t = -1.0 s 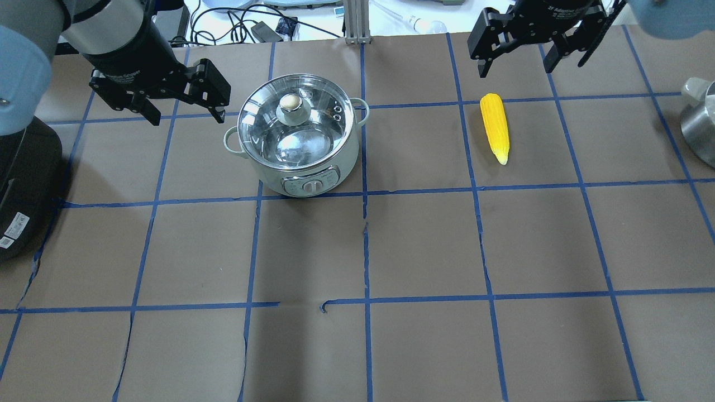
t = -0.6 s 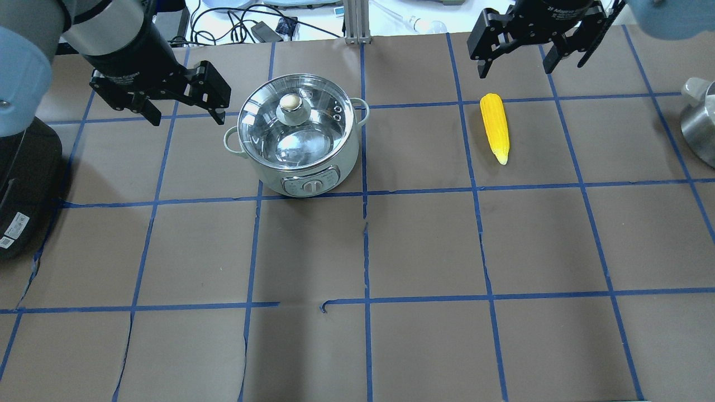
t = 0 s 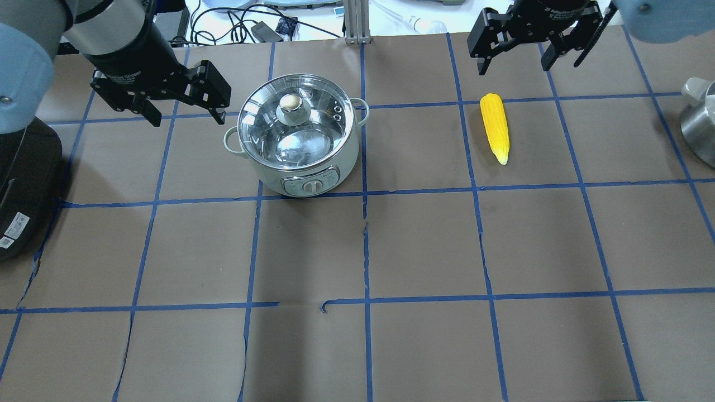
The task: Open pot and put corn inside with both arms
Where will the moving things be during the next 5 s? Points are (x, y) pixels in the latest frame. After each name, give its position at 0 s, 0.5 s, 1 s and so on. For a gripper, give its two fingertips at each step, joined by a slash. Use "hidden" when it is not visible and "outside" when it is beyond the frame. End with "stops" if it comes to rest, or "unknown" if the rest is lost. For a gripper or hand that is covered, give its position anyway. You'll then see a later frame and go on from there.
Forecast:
glass pot lid: (295, 122) (295, 122) (295, 122) (295, 122) (295, 122) (295, 122) (293, 121) (247, 121) (183, 122) (146, 144) (158, 175)
yellow corn cob: (495, 127) (495, 127) (495, 127) (495, 127) (495, 127) (495, 127) (495, 127) (478, 122) (455, 115) (409, 106) (343, 103)
robot's left gripper: (163, 122)/(221, 119) (174, 99)/(230, 94) (214, 69)/(261, 64) (250, 67)/(294, 64) (261, 85)/(303, 82) (269, 96)/(309, 94) (280, 103)/(301, 102) (255, 78)/(277, 76) (160, 83)/(182, 83) (133, 128)/(152, 130) (145, 159)/(165, 160)
robot's right gripper: (483, 70)/(541, 66) (478, 62)/(534, 58) (473, 56)/(525, 53) (476, 65)/(522, 63) (480, 83)/(520, 82) (481, 100)/(517, 100) (480, 116)/(513, 116) (486, 119)/(504, 119) (467, 104)/(484, 103) (397, 90)/(412, 88) (331, 83)/(347, 84)

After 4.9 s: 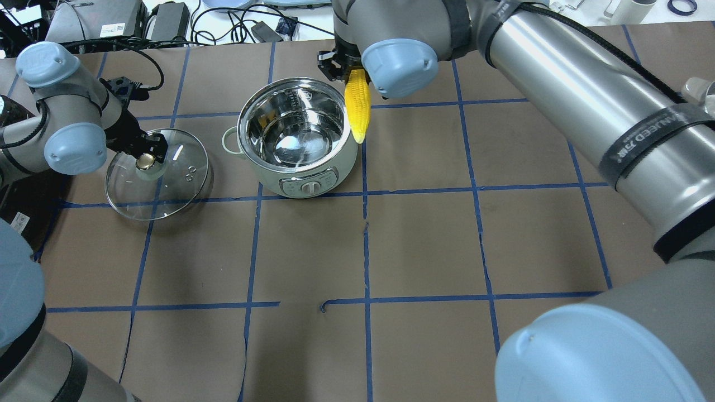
yellow corn cob: (357, 103) (306, 104) (293, 115) (296, 129) stops
robot's left gripper: (144, 157)/(162, 159) (133, 150)/(168, 153) (117, 122)/(158, 126) (86, 145)/(139, 147) (118, 152)/(178, 146) (164, 105)/(225, 97) (179, 100)/(241, 95) (170, 98)/(232, 95) (160, 102)/(221, 98) stops
robot's right gripper: (348, 85)/(364, 85) (299, 84)/(315, 86) (290, 97)/(306, 99) (280, 105)/(309, 109) (280, 87)/(323, 91) (358, 61)/(406, 60) (445, 70)/(500, 63) (472, 87)/(531, 79) (476, 100)/(538, 91) (481, 105)/(543, 94) (487, 101)/(548, 91)

